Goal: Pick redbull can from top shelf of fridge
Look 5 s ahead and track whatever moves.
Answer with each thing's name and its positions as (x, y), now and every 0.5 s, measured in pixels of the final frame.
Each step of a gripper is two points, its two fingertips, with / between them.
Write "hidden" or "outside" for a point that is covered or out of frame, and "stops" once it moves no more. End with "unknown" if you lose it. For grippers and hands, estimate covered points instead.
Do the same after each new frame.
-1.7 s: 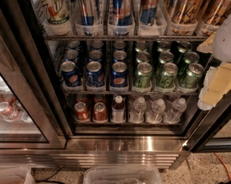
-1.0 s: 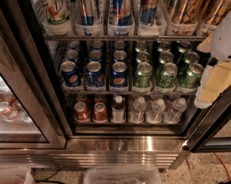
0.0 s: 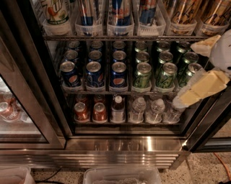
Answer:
robot gripper with yellow fingers: (175, 104)/(192, 46) (161, 99)/(184, 41) (147, 93)/(176, 36) (135, 89)/(171, 33) (129, 89)/(170, 36) (119, 85)/(168, 36) (106, 79)/(161, 31) (96, 74)/(154, 26) (90, 65)/(154, 27) (81, 52)/(150, 26) (76, 42)/(150, 23)

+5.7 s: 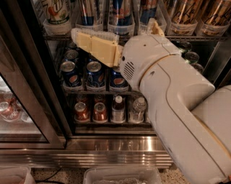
robot gripper with yellow fingers: (73, 32)/(152, 19) (73, 33)/(152, 18) (73, 37)/(153, 15) (74, 41)/(153, 16) (71, 46)/(147, 16) (68, 48)/(143, 18) (64, 53)/(137, 25) (65, 56)/(137, 26) (68, 63)/(137, 29) (67, 63)/(134, 29) (62, 60)/(128, 25)

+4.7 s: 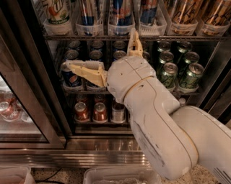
robot gripper with yellow fingers: (67, 63)/(133, 29) (60, 59)/(126, 23) (62, 56)/(123, 18) (59, 57)/(120, 16) (57, 55)/(120, 16) (55, 51)/(121, 18) (51, 51)/(118, 17) (51, 49)/(118, 19) (49, 53)/(114, 20) (49, 51)/(115, 21) (60, 46)/(124, 16)

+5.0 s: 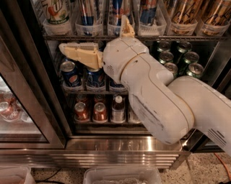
robot gripper with yellow fingers: (60, 46)/(124, 16) (62, 43)/(120, 16) (67, 38)/(114, 17) (69, 36)/(111, 17) (70, 34)/(110, 15) (71, 33)/(110, 14) (72, 31)/(110, 13) (79, 30)/(116, 14) (79, 29)/(114, 13) (73, 24)/(108, 8) (70, 18)/(105, 4)

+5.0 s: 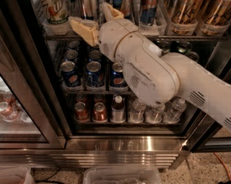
robot gripper with yellow fingers: (70, 18)/(105, 4) (72, 17)/(106, 3) (73, 18)/(105, 4) (72, 17)/(104, 4) (71, 16)/(104, 3) (72, 15)/(103, 1) (73, 14)/(103, 1) (73, 13)/(103, 1) (77, 11)/(100, 3) stops

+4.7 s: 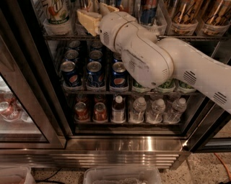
blue and silver Red Bull can: (89, 15) (89, 15) (87, 14) (83, 13) (83, 13) (87, 13) (90, 11) (90, 8) (90, 7) (92, 9) (99, 15)
robot gripper with yellow fingers: (78, 11)/(100, 4) (78, 11)/(100, 4) (76, 11)/(98, 3) (71, 10)/(93, 1) (70, 10)/(93, 1) (76, 9)/(100, 1) (79, 7)/(104, 1) (78, 3)/(105, 0) (77, 1)/(105, 0) (77, 5)/(107, 2) (79, 15)/(114, 8)

